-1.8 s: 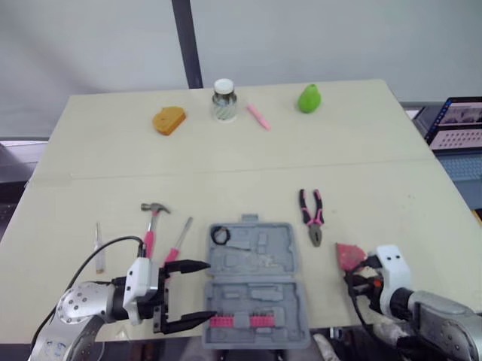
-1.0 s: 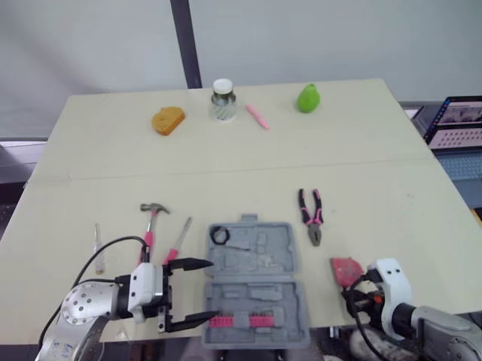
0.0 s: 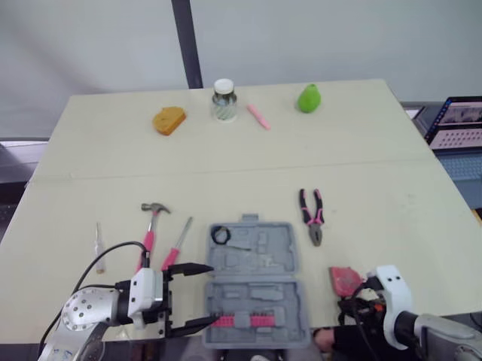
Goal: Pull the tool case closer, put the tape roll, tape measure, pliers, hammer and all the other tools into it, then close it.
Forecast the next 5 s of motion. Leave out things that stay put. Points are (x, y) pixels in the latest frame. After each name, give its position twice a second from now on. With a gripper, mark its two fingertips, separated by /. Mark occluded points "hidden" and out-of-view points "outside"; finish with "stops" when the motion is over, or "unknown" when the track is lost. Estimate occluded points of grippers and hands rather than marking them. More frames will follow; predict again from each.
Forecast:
pink tape measure: (346, 281) (348, 282) (348, 282) (348, 282) (346, 281) (345, 280) (344, 279) (345, 271) (340, 256) (320, 240) (290, 229)
left gripper: (215, 269)/(220, 317) (215, 269)/(221, 316) (202, 267)/(210, 312) (200, 269)/(206, 316) (200, 279)/(203, 332) (199, 281)/(202, 333) (198, 282)/(201, 334) (199, 275)/(203, 325) (199, 268)/(204, 316) (192, 261)/(200, 307) (179, 253)/(190, 295)
right gripper: (359, 284)/(337, 302) (391, 301)/(368, 316) (386, 259)/(379, 293) (355, 263)/(362, 303) (344, 262)/(351, 298) (343, 262)/(349, 295) (341, 263)/(348, 293) (342, 256)/(346, 285) (337, 241)/(340, 272) (319, 225)/(319, 255) (289, 217)/(287, 244)

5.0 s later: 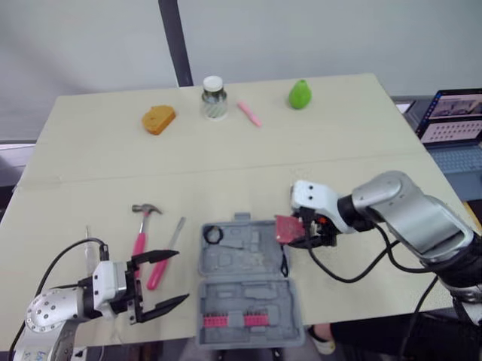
pink tape measure: (290, 229) (283, 232) (276, 234) (274, 234) (273, 234) (273, 234) (274, 234) (273, 234) stops
left gripper: (179, 253)/(190, 295) (181, 252)/(193, 293) (183, 252)/(195, 292) (185, 255)/(197, 296) (186, 259)/(198, 300) (189, 261)/(200, 303) (191, 263)/(202, 303) (191, 264)/(202, 305) stops
right gripper: (289, 217)/(287, 244) (282, 220)/(281, 246) (275, 223)/(275, 248) (273, 223)/(273, 247) (272, 222)/(272, 247) (270, 219)/(270, 248) (270, 215)/(268, 244) (271, 218)/(269, 238) (272, 221)/(270, 232) (273, 222)/(271, 233) (271, 226)/(269, 238)

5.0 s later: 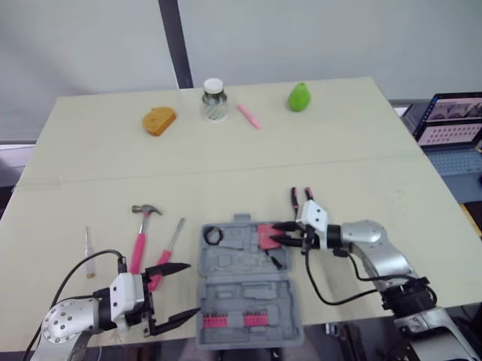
left gripper: (191, 265)/(201, 308) (189, 261)/(201, 302) (188, 256)/(202, 296) (186, 251)/(200, 289) (175, 250)/(192, 284) (155, 263)/(174, 297) (153, 279)/(171, 316) (164, 257)/(178, 296) (180, 244)/(191, 284) (184, 241)/(197, 279) (186, 239)/(201, 277)
right gripper: (271, 226)/(269, 238) (269, 227)/(267, 238) (268, 228)/(265, 239) (268, 229)/(266, 239) (278, 234)/(276, 245) (308, 262)/(305, 274) (320, 281)/(317, 293) (328, 258)/(315, 280) (333, 243)/(309, 256) (322, 228)/(301, 240) (313, 221)/(295, 230)

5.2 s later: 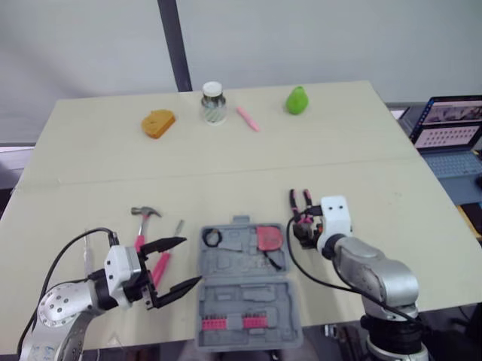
pink tape measure: (269, 238) (269, 238) (269, 238) (269, 238) (269, 238) (269, 238) (269, 238) (266, 237) (262, 235) (261, 235) (258, 235)
pink and black pliers: (303, 216) (303, 216) (301, 214) (324, 206) (313, 216) (280, 236) (252, 255) (238, 258) (231, 255) (229, 259) (225, 256)
gray tool case: (246, 285) (246, 285) (246, 285) (246, 285) (246, 285) (247, 286) (247, 286) (243, 284) (240, 282) stops
left gripper: (187, 239)/(203, 276) (187, 239)/(203, 277) (190, 236)/(207, 273) (189, 232)/(206, 270) (177, 237)/(192, 276) (156, 248)/(168, 289) (143, 259)/(154, 301) (143, 265)/(154, 307) (147, 271)/(157, 314) (150, 270)/(160, 312) (154, 271)/(166, 313)
right gripper: (310, 219)/(293, 227) (310, 222)/(292, 231) (308, 223)/(297, 232) (331, 215)/(322, 225) (324, 220)/(317, 232) (296, 235)/(293, 247) (271, 250)/(270, 261) (256, 253)/(255, 264) (250, 250)/(248, 260) (248, 253)/(246, 264) (244, 250)/(242, 262)

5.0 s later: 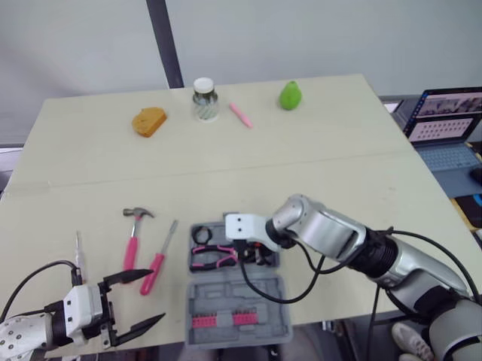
left gripper: (154, 271)/(166, 313) (154, 272)/(166, 314) (157, 268)/(168, 309) (158, 267)/(169, 308) (159, 267)/(170, 309) (160, 267)/(172, 308) (165, 262)/(176, 305) (159, 255)/(174, 291) (153, 257)/(169, 289) (145, 272)/(163, 304) (151, 273)/(156, 283)
right gripper: (244, 250)/(242, 262) (242, 249)/(244, 272) (229, 246)/(229, 255) (225, 249)/(224, 253) (224, 256)/(223, 260) (223, 259)/(222, 263) (223, 260)/(222, 264) (262, 250)/(261, 256) (301, 249)/(296, 274) (322, 264)/(314, 295) (326, 272)/(323, 283)

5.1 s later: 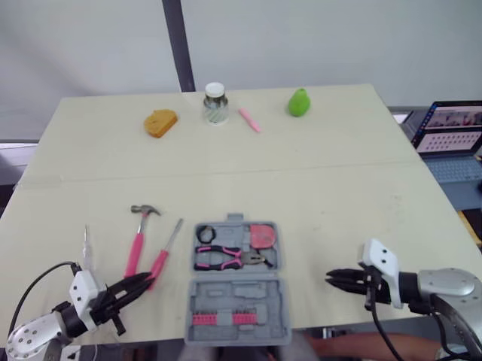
pink tape measure: (262, 236) (263, 236) (264, 237) (265, 237) (268, 238) (269, 238) (269, 233) (267, 227) (265, 225) (265, 222) (266, 220)
pink and black pliers: (229, 258) (230, 258) (231, 258) (232, 258) (234, 259) (235, 258) (236, 252) (235, 246) (234, 245) (234, 243) (235, 240)
gray tool case: (237, 281) (238, 282) (239, 282) (240, 282) (241, 284) (242, 283) (242, 276) (241, 269) (241, 267) (242, 264) (242, 261)
left gripper: (152, 273)/(155, 278) (167, 274)/(169, 278) (182, 274)/(184, 277) (194, 274)/(196, 277) (198, 274)/(199, 276) (203, 273)/(204, 276) (203, 267)/(204, 269) (203, 259)/(204, 262) (203, 259)/(204, 261) (204, 257)/(205, 259) (205, 254)/(206, 257)
right gripper: (326, 274)/(325, 280) (313, 273)/(312, 277) (300, 272)/(299, 275) (289, 272)/(288, 274) (283, 275)/(283, 277) (281, 275)/(280, 277) (281, 269)/(280, 271) (279, 262)/(278, 264) (278, 259)/(277, 261) (278, 256)/(277, 258) (279, 253)/(278, 255)

